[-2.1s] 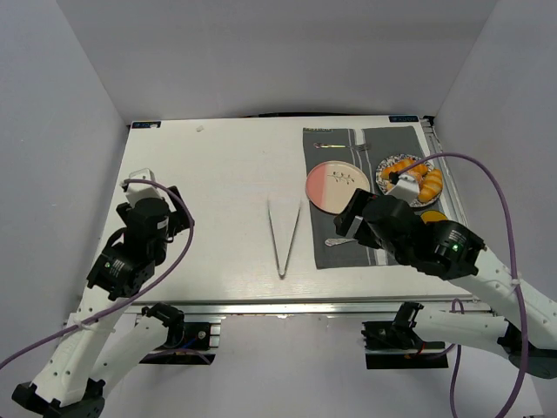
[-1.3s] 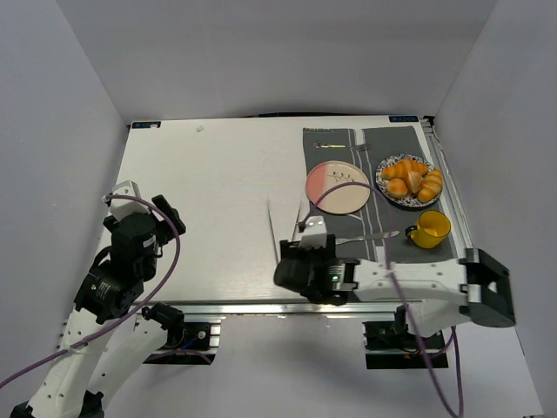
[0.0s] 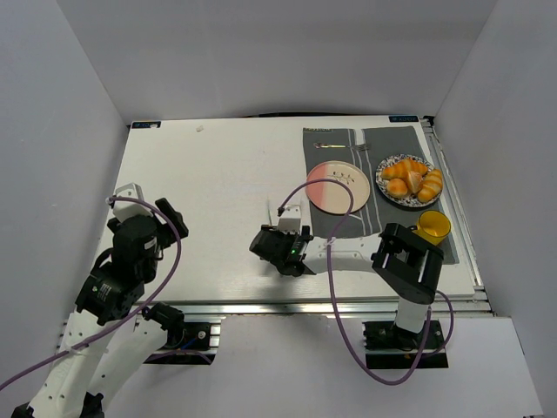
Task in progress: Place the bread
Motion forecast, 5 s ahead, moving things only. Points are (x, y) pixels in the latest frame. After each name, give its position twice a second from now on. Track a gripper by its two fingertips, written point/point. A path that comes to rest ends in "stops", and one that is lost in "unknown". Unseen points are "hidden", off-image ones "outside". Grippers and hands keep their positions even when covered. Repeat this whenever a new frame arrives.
metal tongs: (284, 237) (284, 237) (285, 233) (282, 234) (279, 233) (279, 233) (280, 231) (303, 197) (369, 182) (408, 176) (413, 181)
robot's right gripper: (271, 245)/(296, 246) (271, 242)/(295, 245) (278, 243)/(294, 245) (276, 244)/(293, 245) (269, 245)/(290, 245) (270, 245)/(289, 243) (275, 243)/(288, 241) (298, 207)/(316, 207) (359, 186)/(379, 191) (399, 183)/(420, 189) (406, 190)/(425, 194)

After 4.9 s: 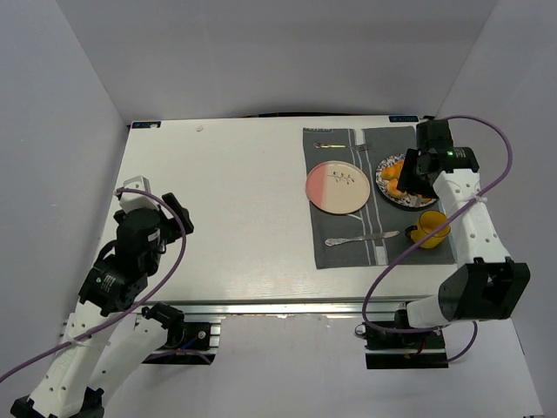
metal tongs: (413, 180) (413, 183) (423, 175) (382, 182) (343, 188) (336, 187) (332, 187) (331, 187) (306, 206) (292, 233) (288, 249)
oval bread piece: hidden hidden hidden (352, 180) (336, 182) hidden hidden hidden hidden (329, 175) (329, 175)
robot's right gripper: (406, 190)/(425, 195) (408, 191)/(419, 193) (414, 187)/(424, 190) (388, 188)/(397, 189) (339, 199)/(348, 199) (334, 199)/(343, 198) (327, 200)/(342, 200) (325, 199)/(341, 199) (288, 223)/(303, 222) (281, 246)/(296, 246) (279, 259)/(298, 260)

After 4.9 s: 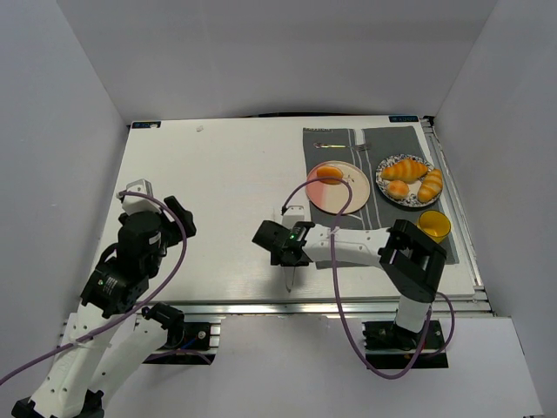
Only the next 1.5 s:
robot's left gripper: (161, 222)/(189, 213) (161, 223)/(189, 214) (150, 217)/(179, 207) (149, 221)/(178, 210)
robot's right gripper: (280, 258)/(297, 258) (272, 254)/(295, 254) (296, 213)/(326, 216) (326, 225)/(354, 230)

